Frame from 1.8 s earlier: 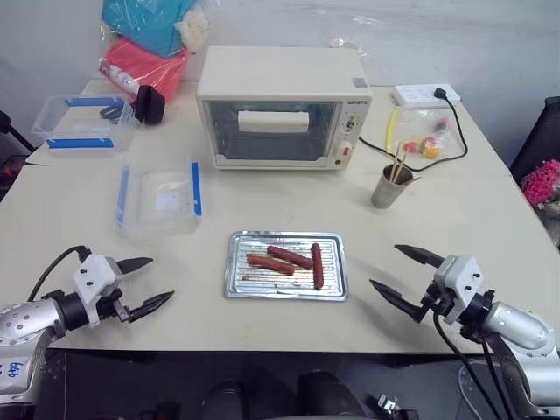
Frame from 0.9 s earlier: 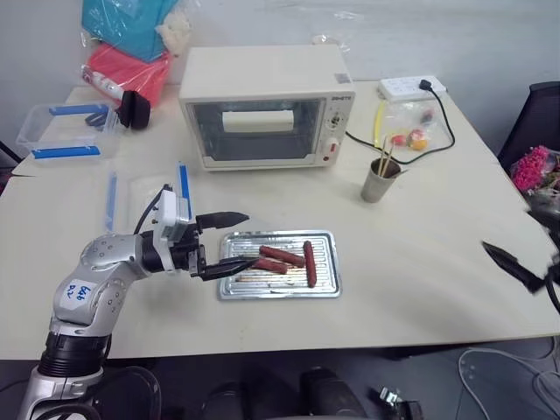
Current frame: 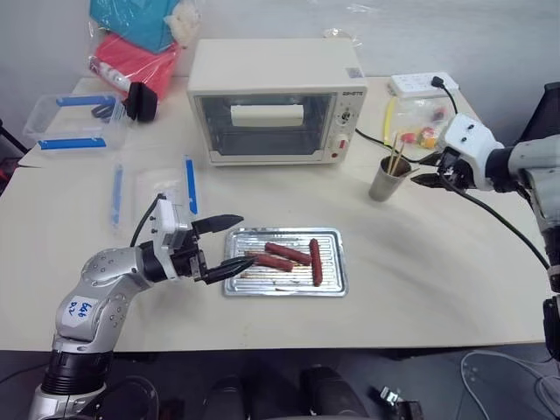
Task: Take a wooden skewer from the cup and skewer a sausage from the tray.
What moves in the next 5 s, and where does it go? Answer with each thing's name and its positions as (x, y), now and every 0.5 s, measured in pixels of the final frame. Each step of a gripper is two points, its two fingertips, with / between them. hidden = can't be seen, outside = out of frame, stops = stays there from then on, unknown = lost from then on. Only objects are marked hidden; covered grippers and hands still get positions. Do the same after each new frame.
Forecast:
wooden skewer: (396, 180) (393, 178) (391, 178) (391, 178) (392, 176) (412, 150) (363, 161) (322, 174) (329, 164) (326, 159) (291, 169)
left gripper: (244, 218)/(256, 258) (243, 217)/(257, 257) (242, 215)/(258, 255) (242, 213)/(258, 252) (242, 212)/(259, 250) (244, 211)/(261, 249) (283, 176)/(300, 214) (312, 155)/(326, 189) (312, 161)/(323, 185) (308, 166)/(315, 182) (281, 174)/(286, 184)
right gripper: (418, 162)/(410, 178) (405, 164)/(402, 170) (409, 153)/(402, 174) (406, 153)/(398, 179) (395, 164)/(391, 178) (422, 139)/(420, 145) (381, 148)/(379, 155) (343, 160)/(341, 167) (351, 149)/(348, 155) (358, 149)/(354, 157) (371, 183)/(364, 200)

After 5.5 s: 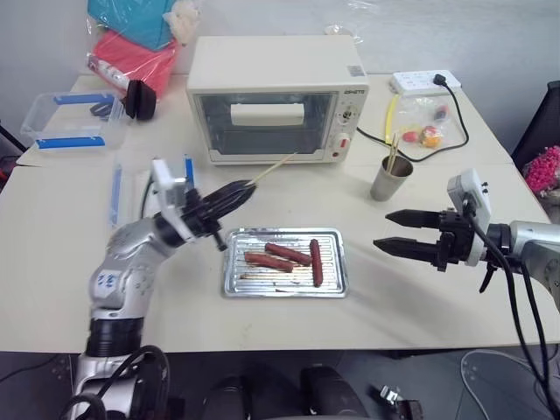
wooden skewer: (255, 179) (221, 211) (199, 223) (188, 228) (188, 226) (190, 226) (191, 229) (226, 250) (255, 264) (260, 262) (266, 262)
red sausage: (316, 262) (318, 263) (317, 263) (318, 258) (315, 253) (310, 252) (309, 253) (323, 248) (334, 249) (332, 255) (329, 255)
left gripper: (254, 181)/(256, 186) (222, 211)/(225, 216) (206, 220)/(209, 224) (198, 222)/(201, 226) (199, 220)/(202, 224) (200, 220)/(202, 225) (200, 224)/(202, 228) (226, 247)/(228, 253) (247, 263)/(250, 270) (251, 261)/(255, 268) (255, 261)/(259, 268)
right gripper: (385, 216)/(373, 242) (371, 239)/(358, 265) (338, 253)/(327, 274) (325, 257)/(318, 270) (318, 251)/(313, 263) (305, 245)/(300, 258) (301, 248)/(297, 257) (311, 244)/(309, 254) (317, 245)/(318, 257) (316, 251)/(317, 262) (313, 251)/(314, 262)

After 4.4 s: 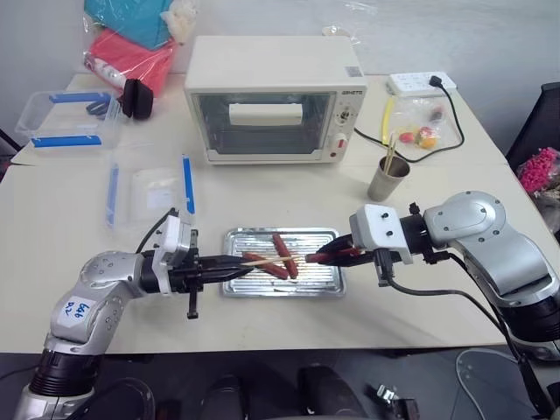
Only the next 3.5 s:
wooden skewer: (259, 262) (265, 262) (271, 261) (289, 256) (295, 256) (293, 261) (189, 204) (140, 176)
red sausage: (333, 255) (330, 255) (328, 254) (336, 253) (338, 254) (335, 257) (214, 182) (149, 150)
left gripper: (250, 261)/(254, 268) (255, 261)/(258, 268) (260, 260)/(263, 266) (277, 254)/(279, 261) (283, 255)/(285, 261) (282, 259)/(284, 265) (183, 215)/(186, 218) (135, 190)/(141, 190)
right gripper: (317, 251)/(318, 262) (313, 251)/(314, 262) (311, 250)/(312, 262) (314, 250)/(315, 261) (316, 251)/(320, 268) (319, 253)/(326, 281) (355, 206)/(345, 243) (370, 172)/(345, 219)

